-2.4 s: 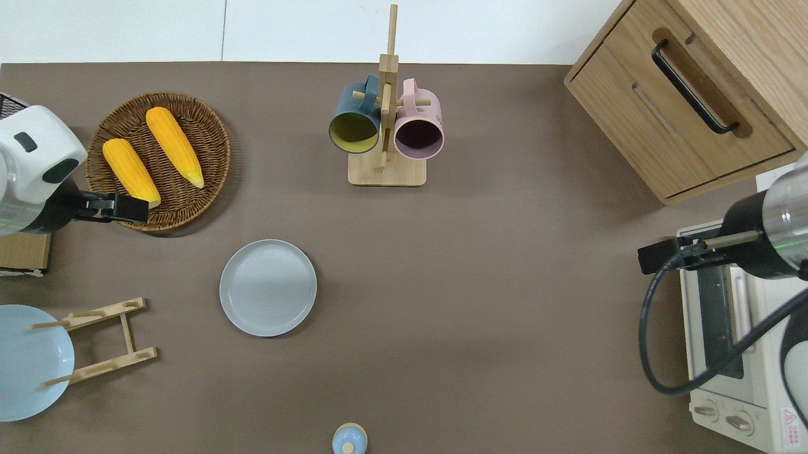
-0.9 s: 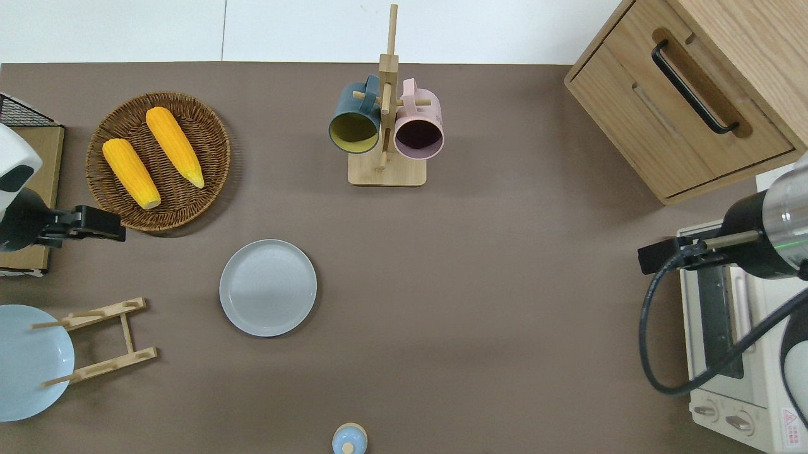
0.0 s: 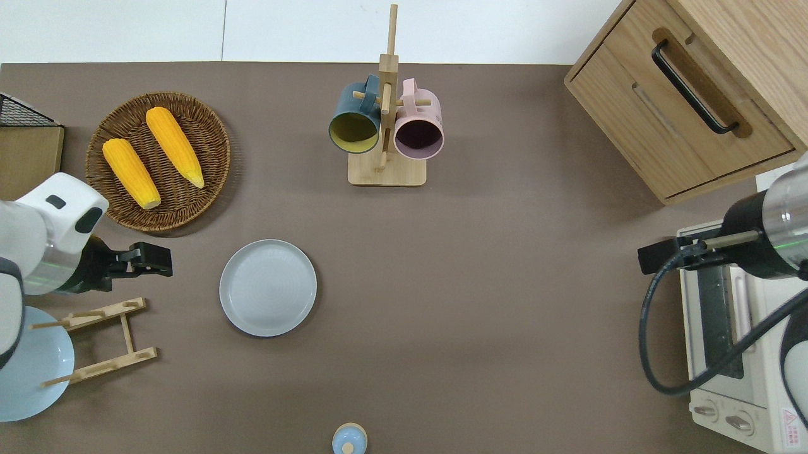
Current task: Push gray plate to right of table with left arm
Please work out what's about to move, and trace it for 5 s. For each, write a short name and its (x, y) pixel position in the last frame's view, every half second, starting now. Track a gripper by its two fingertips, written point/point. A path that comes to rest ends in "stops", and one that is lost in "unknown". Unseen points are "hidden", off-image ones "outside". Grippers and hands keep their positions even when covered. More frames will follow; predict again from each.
gray plate: (268, 288) (268, 288) (268, 288) (268, 288) (268, 288) (268, 288) (274, 290) (285, 291) (296, 291) (329, 290) (377, 286)
left gripper: (170, 269)/(169, 256) (220, 291)/(219, 281) (232, 306)/(230, 298) (248, 306)/(244, 298) (259, 305)/(255, 296) (261, 304)/(257, 295) (253, 305)/(249, 295) (260, 305)/(256, 295) (271, 306)/(267, 295) (308, 306)/(302, 296) (359, 305)/(353, 295)

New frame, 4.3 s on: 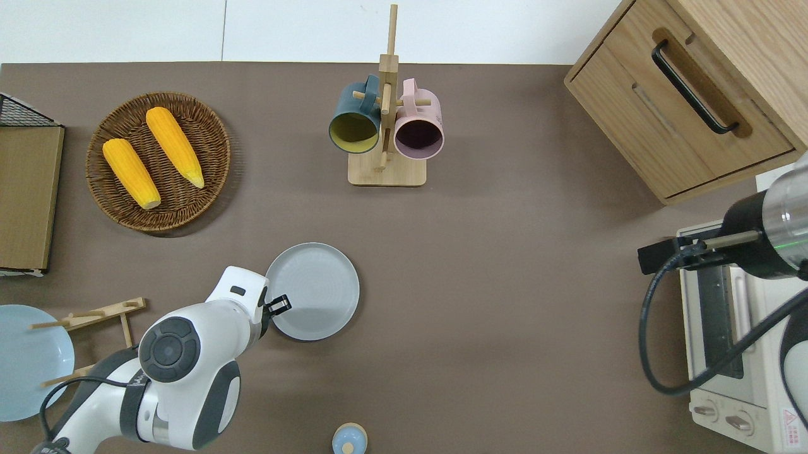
gray plate: (312, 291) (364, 287) (402, 284) (440, 281) (475, 280) (499, 281) (510, 283) (515, 284) (521, 286) stops
left gripper: (289, 306)/(284, 296) (345, 305)/(338, 295) (387, 303)/(380, 294) (428, 301)/(421, 292) (468, 300)/(460, 291) (494, 302)/(486, 293) (507, 303)/(498, 294) (514, 301)/(505, 293) (521, 299)/(511, 291) (521, 287)/(511, 280) (511, 265)/(501, 257)

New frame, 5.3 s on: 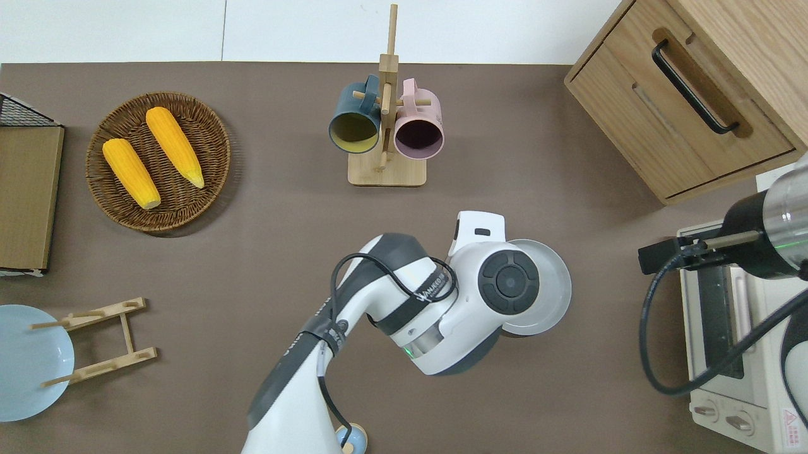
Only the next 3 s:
left gripper: (502, 252)/(492, 245) (432, 214)/(424, 204) (306, 213)/(301, 197) (209, 223)/(207, 208) (124, 241)/(125, 226) (128, 248)/(129, 234) (144, 253)/(144, 240)

